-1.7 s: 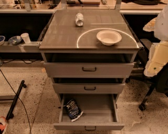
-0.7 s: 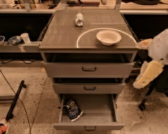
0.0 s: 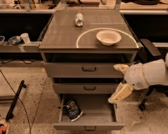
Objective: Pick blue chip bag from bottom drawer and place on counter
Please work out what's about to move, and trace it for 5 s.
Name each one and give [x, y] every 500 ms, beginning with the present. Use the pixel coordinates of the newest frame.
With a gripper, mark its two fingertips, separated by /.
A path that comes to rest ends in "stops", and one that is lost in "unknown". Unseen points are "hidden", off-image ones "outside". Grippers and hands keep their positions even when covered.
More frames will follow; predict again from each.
robot gripper with yellow fingers: [114, 66]/[109, 101] [110, 69]/[103, 103] [106, 72]/[97, 104] [100, 76]/[89, 107] [95, 79]/[84, 107] [94, 81]/[82, 107] [95, 85]/[83, 110] [95, 91]/[85, 114] [93, 96]/[84, 118] [90, 99]/[81, 118] [89, 98]/[80, 116]

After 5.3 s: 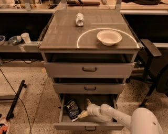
robot gripper with yellow fingers: [87, 99]/[78, 116] [84, 101]/[75, 117] [82, 103]/[74, 118] [78, 108]/[75, 115] [77, 111]/[76, 114] [77, 112]/[77, 113] [77, 112]/[77, 113] [80, 108]/[75, 117] [83, 103]/[74, 121] [80, 104]/[73, 119] [76, 106]/[72, 115]

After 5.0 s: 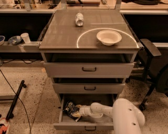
blue chip bag: [73, 110] [72, 110] [70, 109] [73, 106] [79, 101] [82, 100] [76, 104] [74, 100] [67, 85] [62, 75] [61, 73]
robot gripper with yellow fingers: [76, 106]/[72, 115] [74, 109]/[73, 113] [73, 109]/[72, 111] [75, 106]/[75, 108] [82, 103]/[81, 105] [85, 102]/[85, 104] [79, 107]/[79, 110] [78, 102]/[77, 105] [72, 87]/[72, 90] [67, 76]/[68, 79] [66, 74]/[66, 78]

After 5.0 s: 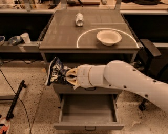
blue chip bag: [61, 73] [64, 57] [67, 51] [64, 45] [60, 32] [69, 17] [84, 4] [86, 1] [86, 1] [89, 2] [94, 4]
robot gripper with yellow fingers: [66, 74]/[66, 78] [69, 57]/[69, 61] [70, 48]/[71, 51] [67, 42]/[68, 46] [62, 27]/[63, 31] [71, 13]/[72, 16] [86, 1]/[88, 4] [89, 0]/[91, 1] [90, 0]/[91, 1] [92, 0]/[94, 2] [96, 1]/[98, 4]

